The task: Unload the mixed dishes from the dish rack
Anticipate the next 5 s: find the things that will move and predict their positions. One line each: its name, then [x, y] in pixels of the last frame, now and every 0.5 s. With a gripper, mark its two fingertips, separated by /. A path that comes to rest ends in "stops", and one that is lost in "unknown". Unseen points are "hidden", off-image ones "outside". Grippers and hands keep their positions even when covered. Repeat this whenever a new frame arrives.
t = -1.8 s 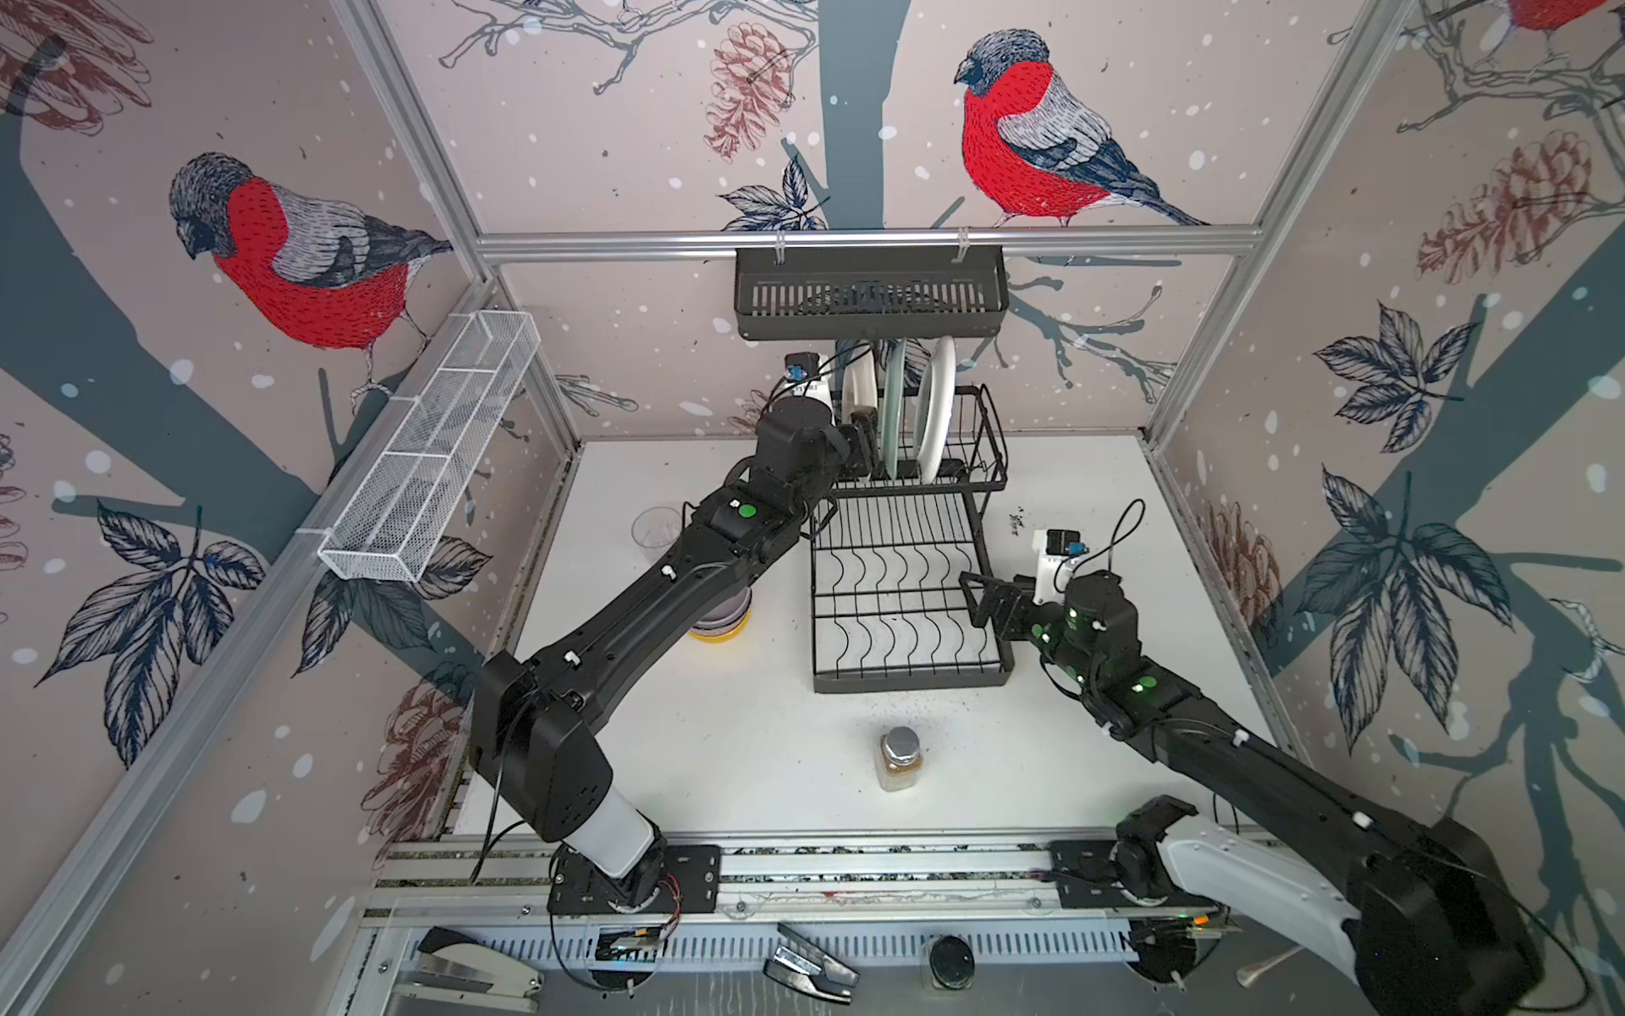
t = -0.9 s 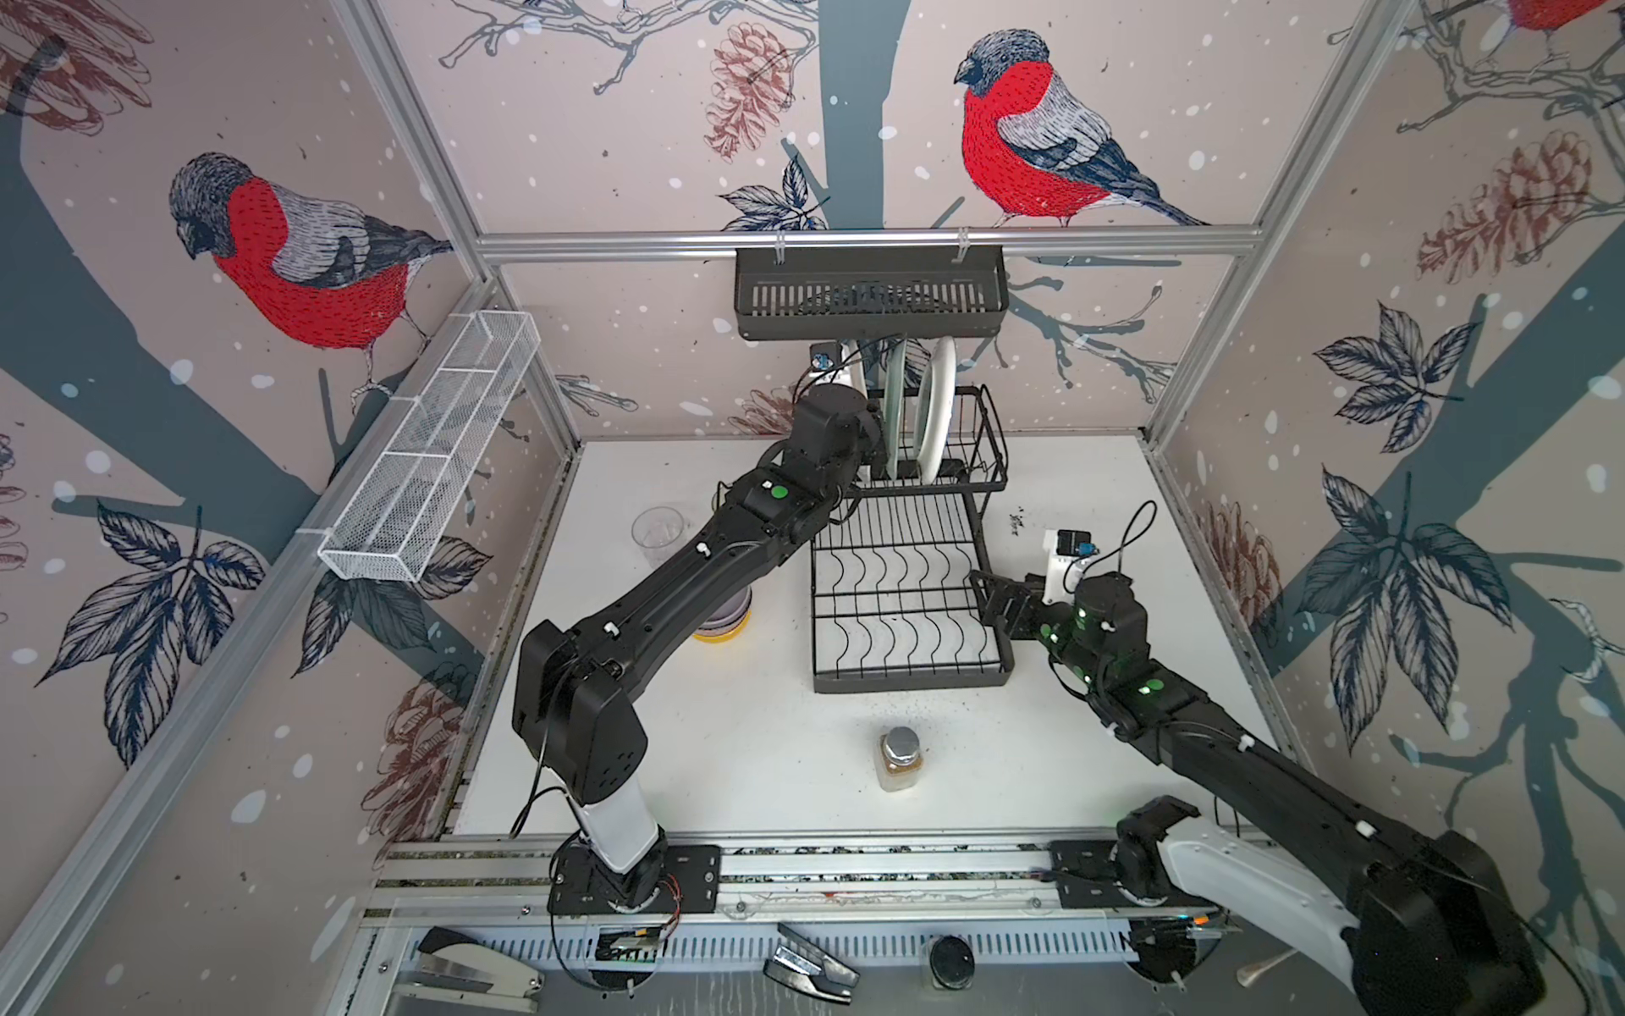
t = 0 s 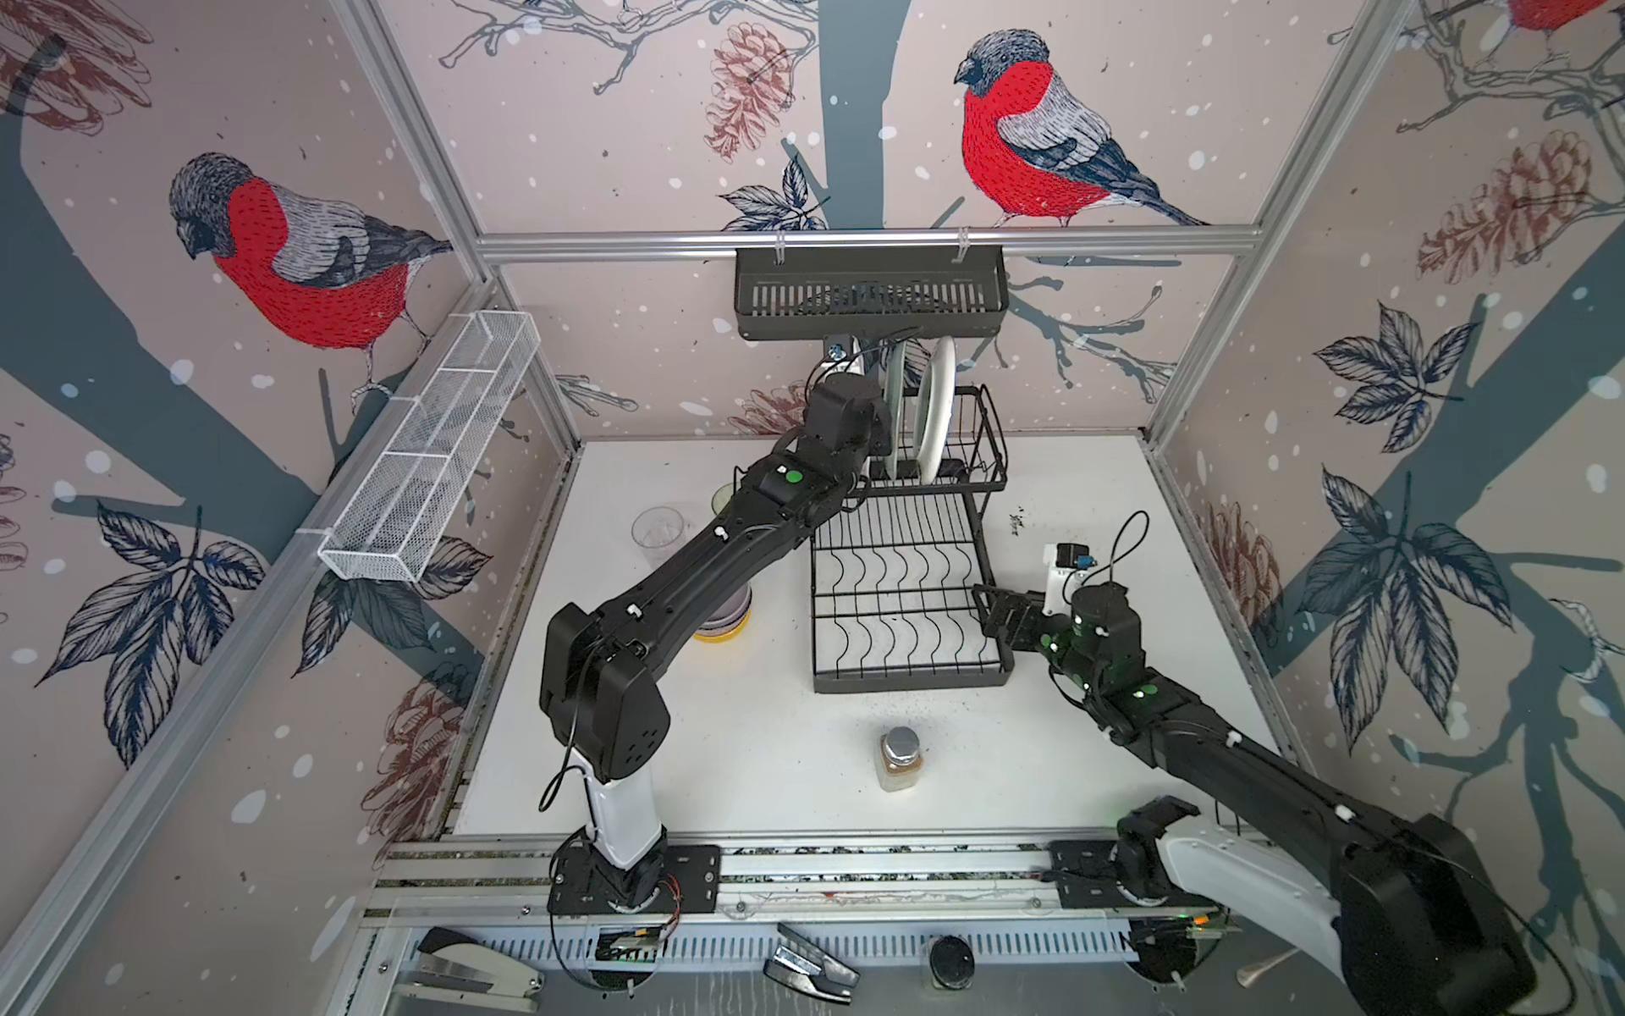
cream floral plate: [858, 406] [856, 404] [853, 402] [851, 401] [851, 396] [853, 392] [856, 391] [856, 387] [857, 384] [858, 382] [842, 375]
robot's left gripper: [846, 398]/[873, 397] [839, 390]/[865, 389] [841, 383]/[860, 383] [837, 384]/[855, 384] [837, 379]/[853, 380] [835, 377]/[849, 378] [835, 379]/[847, 380] [834, 377]/[846, 378] [835, 370]/[847, 372] [829, 367]/[841, 368] [813, 368]/[825, 370]

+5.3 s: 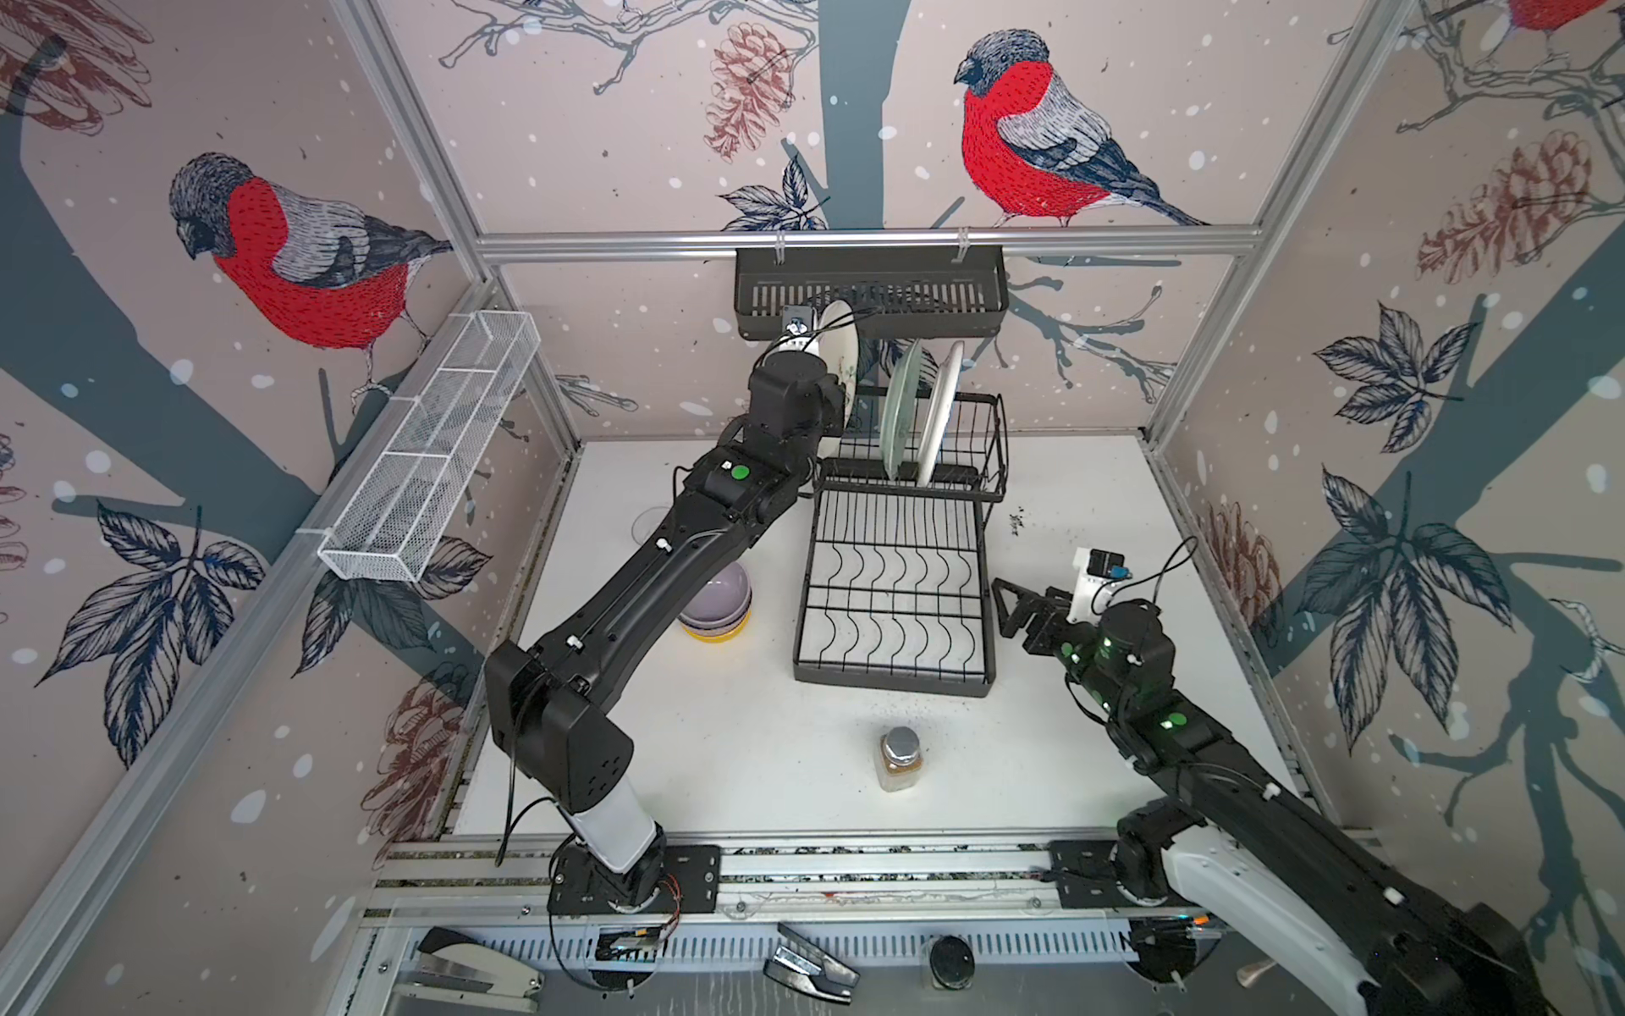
cream floral plate: [833, 371] [818, 380] [807, 387] [792, 393] [781, 415] [769, 438] [769, 473] [771, 512] [774, 551] [800, 570] [822, 577]
robot's left gripper: [803, 367]/[815, 368] [788, 379]/[800, 380] [774, 385]/[787, 384] [760, 388]/[773, 387] [747, 404]/[760, 403] [731, 431]/[743, 429] [730, 468]/[742, 466] [709, 511]/[720, 509] [729, 548]/[740, 546] [765, 566]/[774, 564] [790, 568]/[797, 566]
robot's right gripper: [996, 581]/[1042, 589] [993, 581]/[1038, 588] [990, 582]/[1034, 587] [984, 584]/[1027, 586] [982, 585]/[1024, 586] [979, 584]/[1017, 583] [957, 582]/[992, 581] [913, 579]/[949, 575] [890, 575]/[924, 572] [882, 570]/[915, 566] [886, 568]/[911, 566]

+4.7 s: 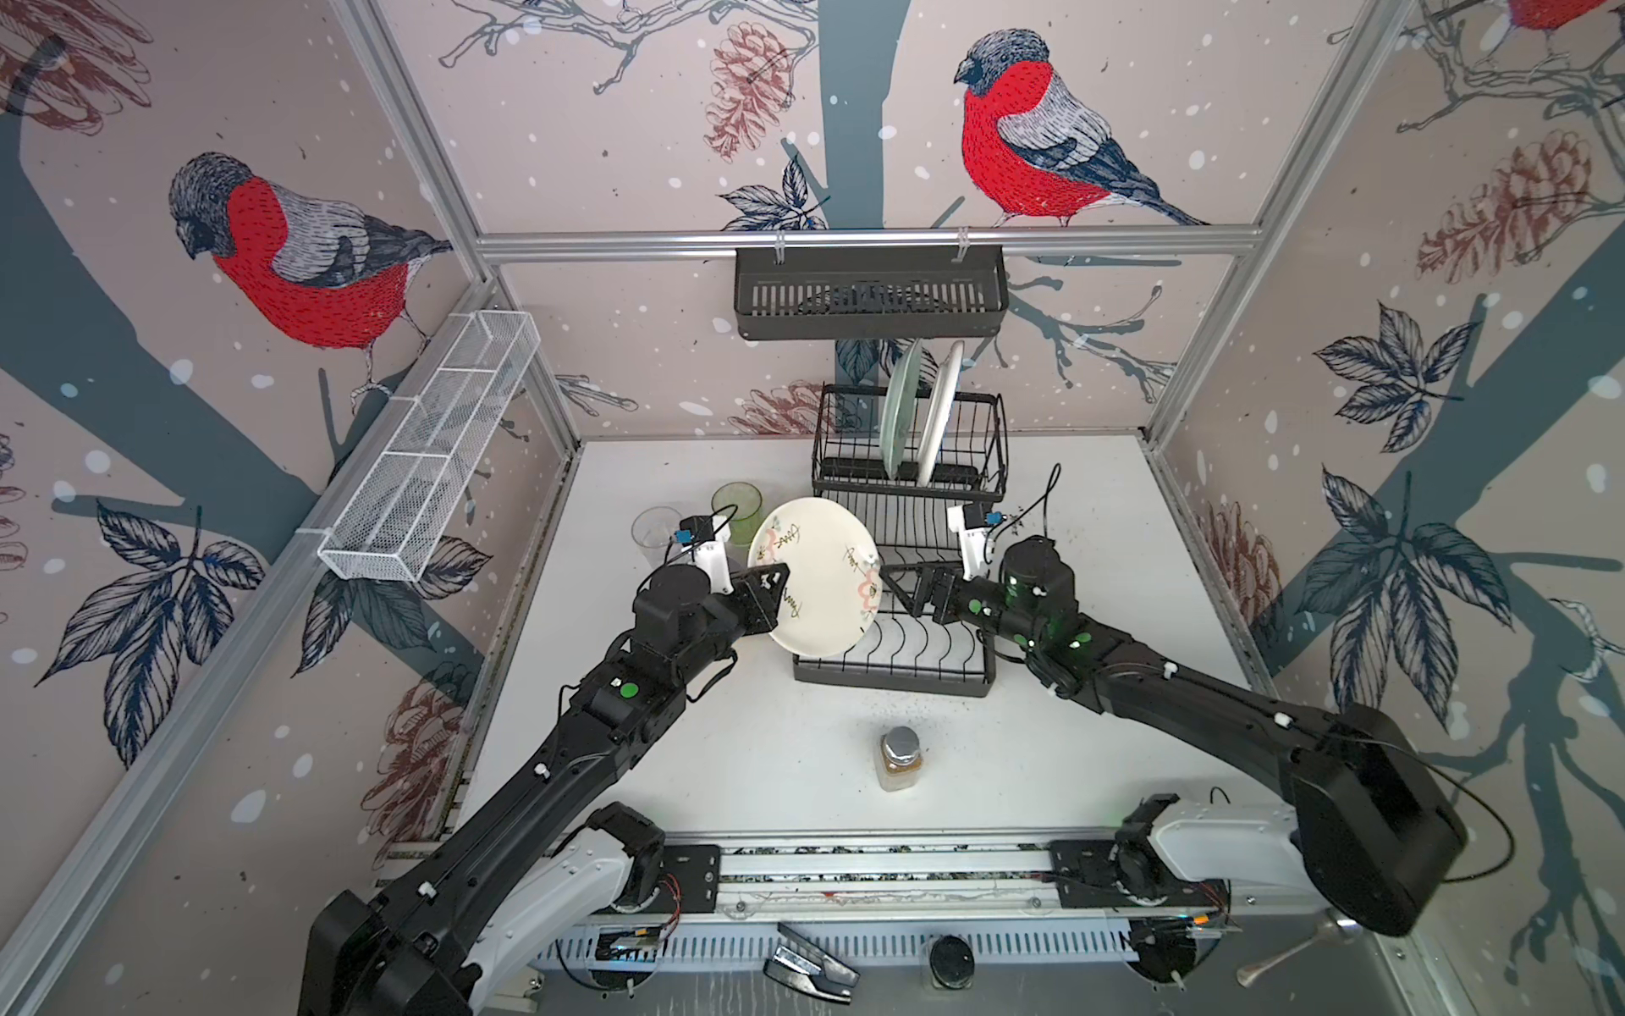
cream floral plate: [815, 577] [828, 577] [838, 577] [843, 574] [844, 566] [850, 566] [851, 561] [849, 557] [850, 572] [854, 594] [863, 590]
robot's left gripper: [778, 570]/[786, 568] [796, 567]/[803, 565] [804, 567]/[811, 566] [809, 566]/[816, 565] [810, 561]/[816, 559] [816, 560]/[823, 559] [820, 554]/[826, 553] [817, 550]/[823, 549] [803, 557]/[836, 549] [792, 553]/[828, 545] [784, 552]/[822, 546]

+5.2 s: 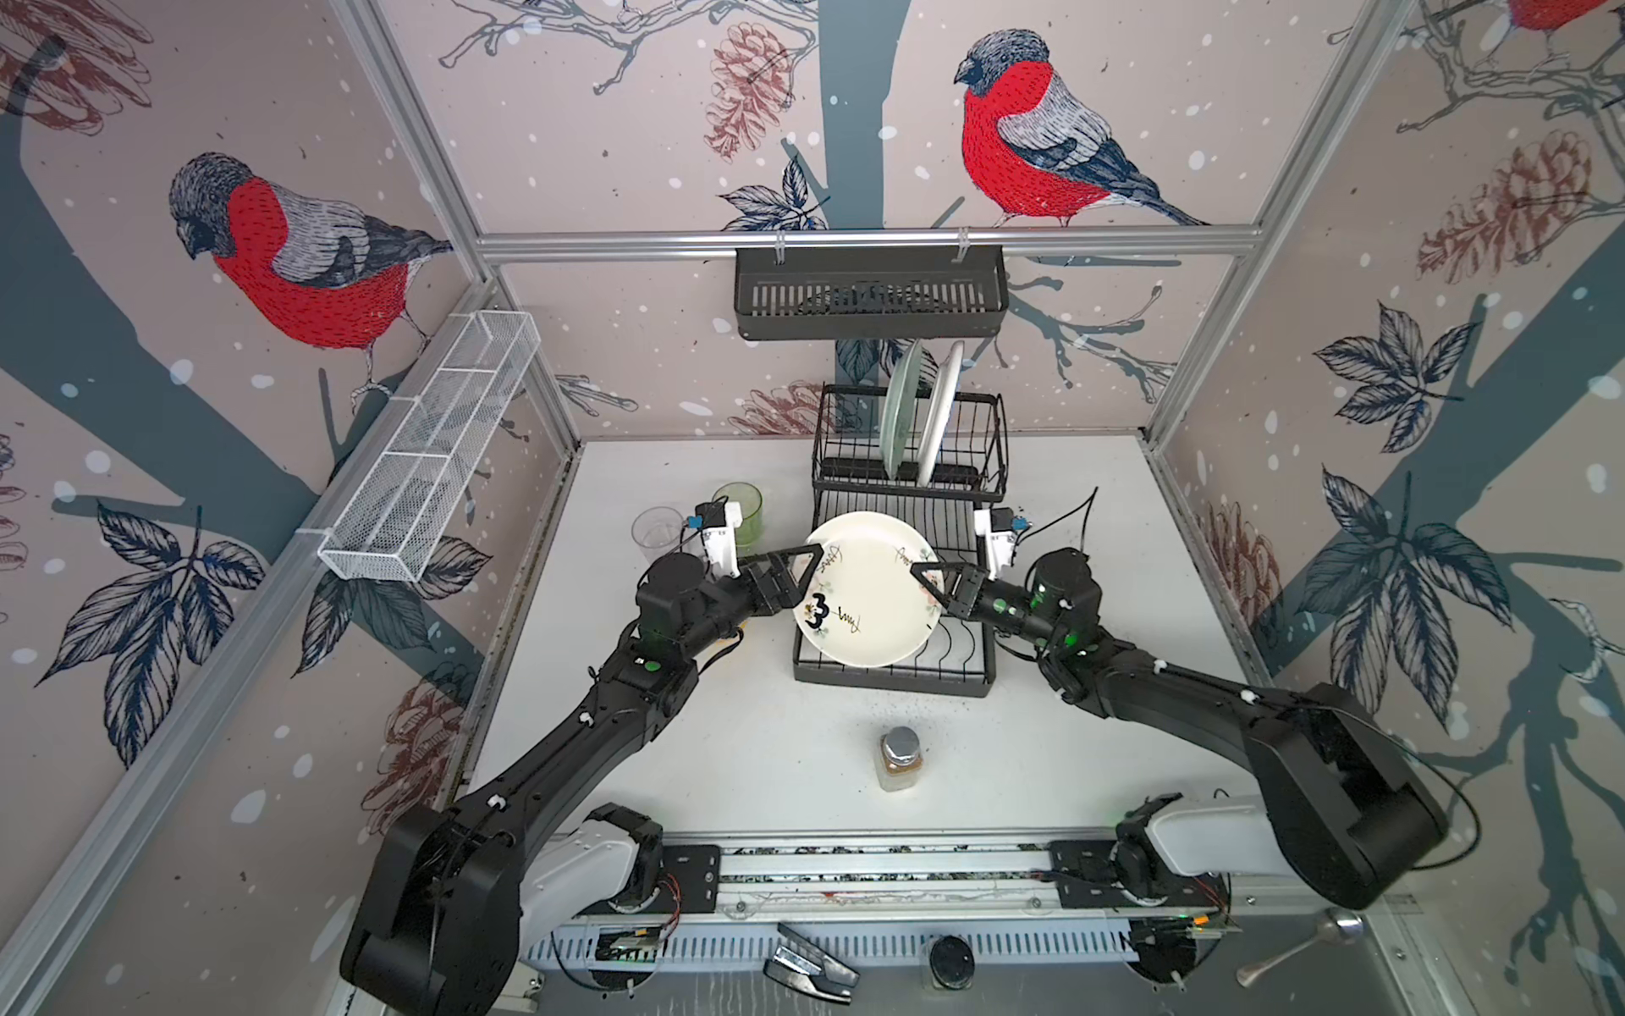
cream floral plate: [866, 589] [894, 584] [926, 590] [964, 590] [1006, 588] [1050, 589] [1083, 602] [1085, 620] [1083, 624] [1075, 622] [1066, 621]
robot's right gripper: [914, 567]/[915, 567] [940, 564]/[942, 564] [972, 575]/[973, 576] [1008, 586]/[1009, 587] [1050, 585]/[1051, 587] [1099, 593]/[1100, 595] [1138, 614]/[1139, 617] [1136, 637]/[1137, 640] [1137, 639]/[1139, 645] [1127, 639]/[1133, 652] [1113, 621]/[1128, 648]

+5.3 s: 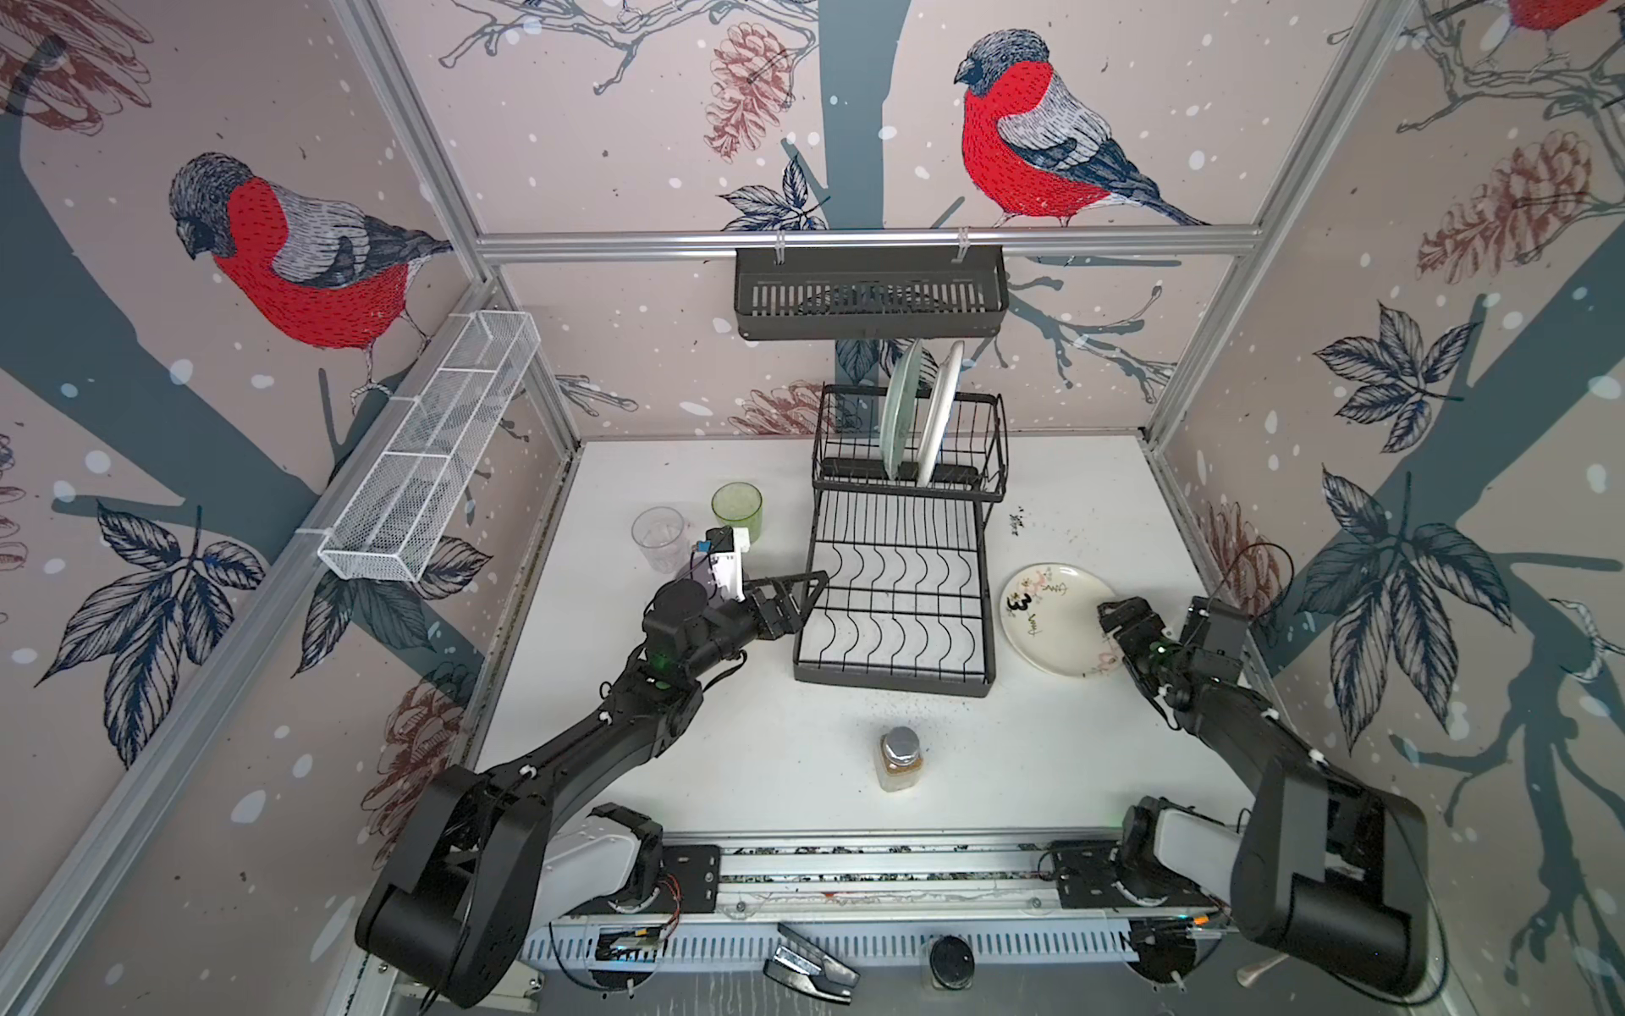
robot's left gripper: [792, 580]/[825, 577] [788, 583]/[823, 581] [774, 585]/[813, 581] [757, 576]/[799, 573] [738, 563]/[790, 559] [757, 518]/[823, 517] [791, 455]/[861, 456] [844, 413]/[905, 417] [866, 406]/[911, 410] [868, 399]/[906, 403] [879, 390]/[904, 393]
robot's right gripper: [1105, 603]/[1129, 646] [1105, 588]/[1136, 632] [1063, 575]/[1099, 609] [1027, 575]/[1067, 601] [1006, 580]/[1047, 600] [1017, 591]/[1056, 606] [1010, 587]/[1052, 598] [1007, 586]/[1048, 595] [1010, 586]/[1052, 596] stops

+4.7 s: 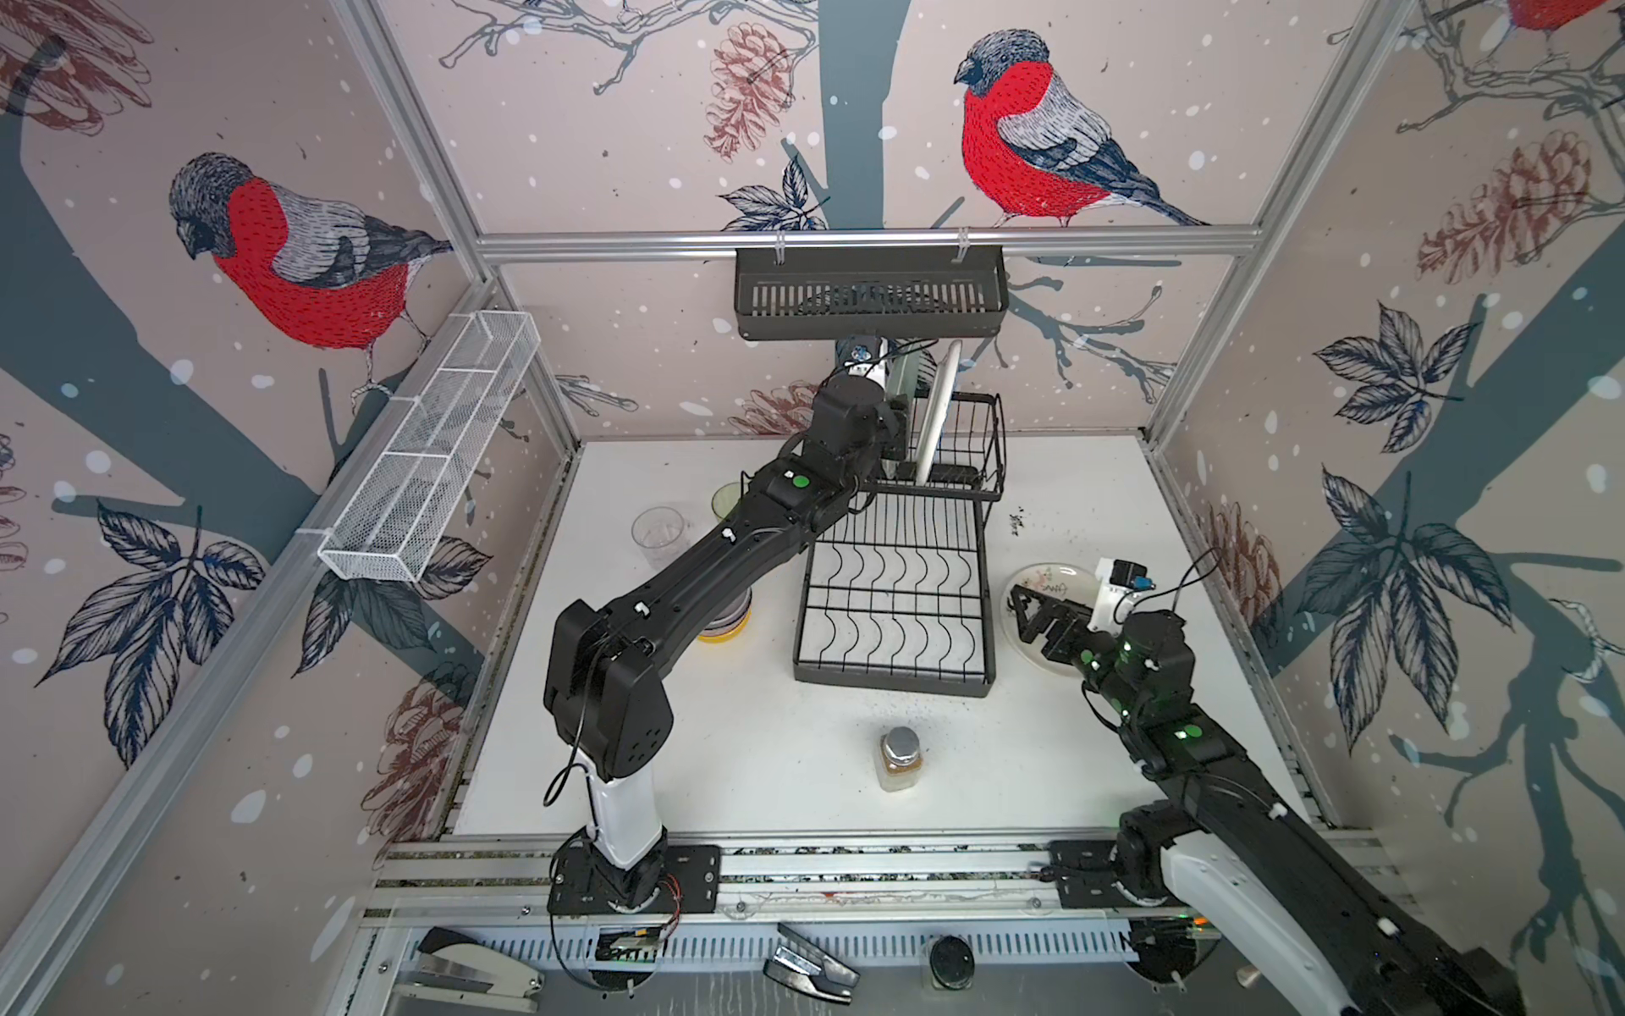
pale green plate: [901, 411] [899, 409] [899, 404] [899, 399] [899, 396] [899, 390] [894, 382] [889, 374] [876, 370] [850, 382] [824, 405]
robot's left gripper: [871, 394]/[904, 398] [879, 386]/[903, 390] [878, 380]/[895, 383] [872, 375]/[882, 376] [871, 372]/[881, 374] [870, 369]/[880, 371] [862, 364]/[872, 366] [857, 359]/[867, 361] [841, 357]/[852, 359] [815, 371]/[826, 372] [788, 395]/[800, 396]

